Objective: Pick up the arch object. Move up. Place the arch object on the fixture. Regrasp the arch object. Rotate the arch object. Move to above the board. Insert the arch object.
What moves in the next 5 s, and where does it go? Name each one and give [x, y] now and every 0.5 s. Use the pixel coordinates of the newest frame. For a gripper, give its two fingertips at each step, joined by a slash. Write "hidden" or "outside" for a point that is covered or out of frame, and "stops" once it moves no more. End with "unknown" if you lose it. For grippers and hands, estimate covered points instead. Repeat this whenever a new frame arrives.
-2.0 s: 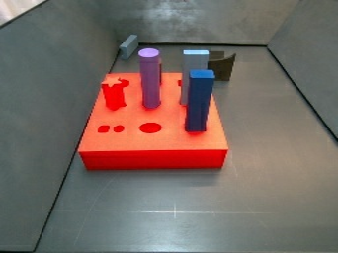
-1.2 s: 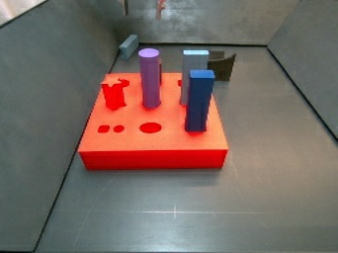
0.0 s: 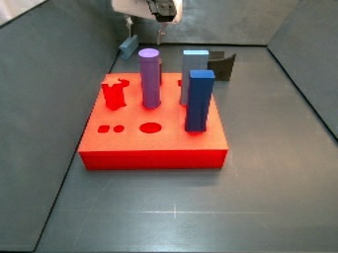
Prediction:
light blue arch block: [128, 46] [128, 46] [126, 46] [126, 46] [127, 46] [131, 47] [135, 48] [133, 44] [132, 33] [131, 18] [131, 6]
gripper: [158, 43]/[134, 37] [158, 45]/[134, 40] [151, 34]/[127, 30] [146, 41]/[123, 36] [150, 49]/[128, 43] [145, 48]/[135, 45] [147, 47]/[137, 45] [147, 45]/[137, 43] [146, 33]/[135, 31] [146, 19]/[135, 18] [145, 4]/[133, 3]

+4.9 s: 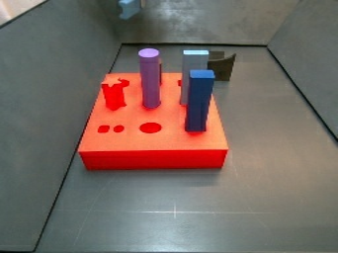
light blue arch block: [130, 7] [136, 3] [147, 3] [168, 9] [187, 9] [203, 3] [212, 0] [213, 11] [212, 28] [210, 45] [207, 53]
gripper: [145, 7]/[134, 6] outside outside [179, 8]/[164, 8] [195, 13]/[180, 13] [208, 3]/[192, 4] [218, 3]/[202, 3] [218, 13]/[203, 13] [215, 41]/[201, 41] [214, 64]/[201, 63] [223, 64]/[194, 63]

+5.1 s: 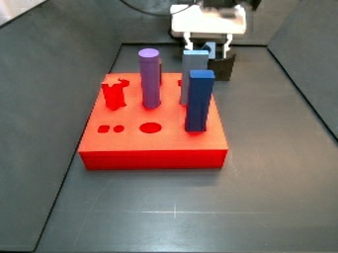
gripper: [224, 60]/[195, 60] [228, 39]/[197, 39] [233, 26]/[200, 25] [242, 2]/outside [241, 3]/outside [240, 2]/outside outside outside outside [227, 20]/[194, 20] [224, 44]/[193, 45]

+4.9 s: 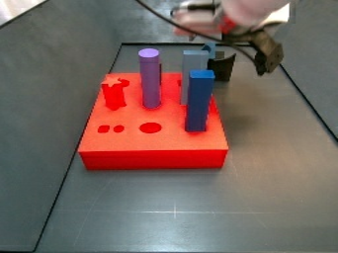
light blue arch block: [207, 55] [207, 55] [207, 55] [201, 45] [184, 17] hidden hidden [149, 0] [149, 0] [146, 0] [146, 0]
gripper: [225, 39]/[193, 41] [223, 55]/[193, 56] [223, 55]/[193, 57] [208, 45]/[194, 45] [193, 20]/[178, 21] outside outside outside outside outside outside

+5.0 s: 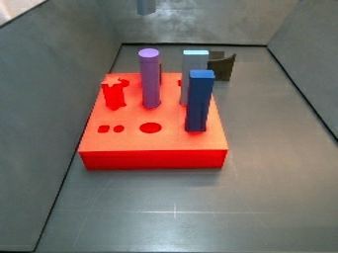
light blue arch block: [146, 0] [146, 0] [147, 0] [146, 0] [146, 14] [147, 35] [149, 54] [149, 58] stops
gripper: outside outside outside outside [147, 5]/[148, 0] [148, 32]/[149, 26] [149, 55]/[150, 48] [150, 57]/[150, 50] [149, 50]/[151, 37] [149, 33]/[148, 21] [155, 33]/[142, 22]

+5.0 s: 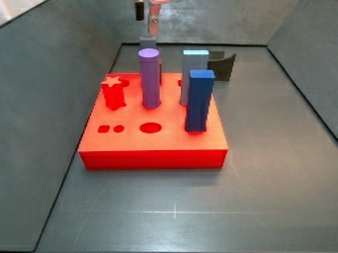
light blue arch block: [149, 58] [149, 58] [149, 58] [149, 58] [148, 58] [148, 58] [146, 55] [142, 34] [137, 11] hidden hidden
gripper: [155, 33]/[142, 22] [160, 32]/[137, 23] [163, 30]/[134, 24] [165, 28]/[131, 26] [164, 34]/[131, 33] [164, 54]/[132, 54] [155, 54]/[141, 54] [152, 34]/[136, 33] [147, 6]/[130, 6] outside outside

